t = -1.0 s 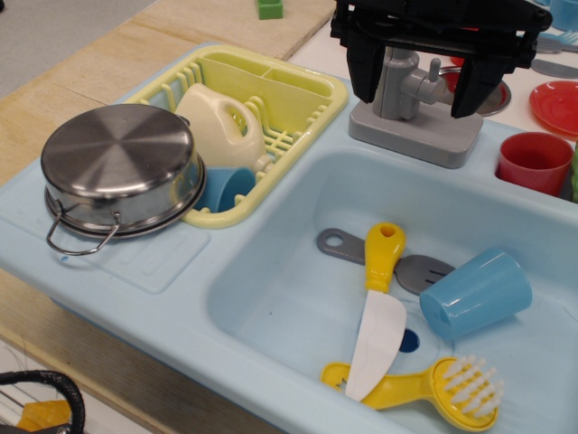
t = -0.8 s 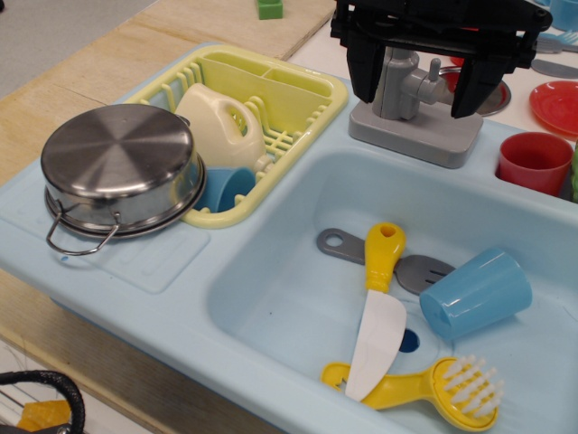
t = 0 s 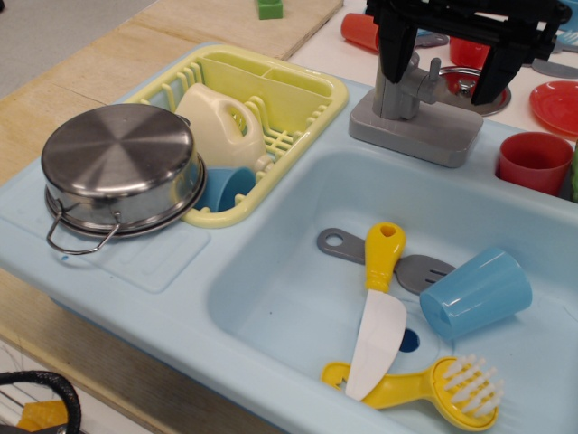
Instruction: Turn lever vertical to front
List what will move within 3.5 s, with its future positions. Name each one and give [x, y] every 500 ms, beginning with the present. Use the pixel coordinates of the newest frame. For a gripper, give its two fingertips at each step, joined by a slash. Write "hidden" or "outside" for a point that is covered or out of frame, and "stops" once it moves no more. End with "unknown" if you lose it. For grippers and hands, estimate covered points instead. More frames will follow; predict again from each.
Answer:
black robot gripper: [394, 82]/[479, 104] [410, 85]/[494, 105] [418, 82]/[472, 97] [418, 90]/[456, 99] [418, 97]/[439, 102] [409, 116]/[423, 119] [366, 193]/[377, 193] [358, 203]/[369, 203]

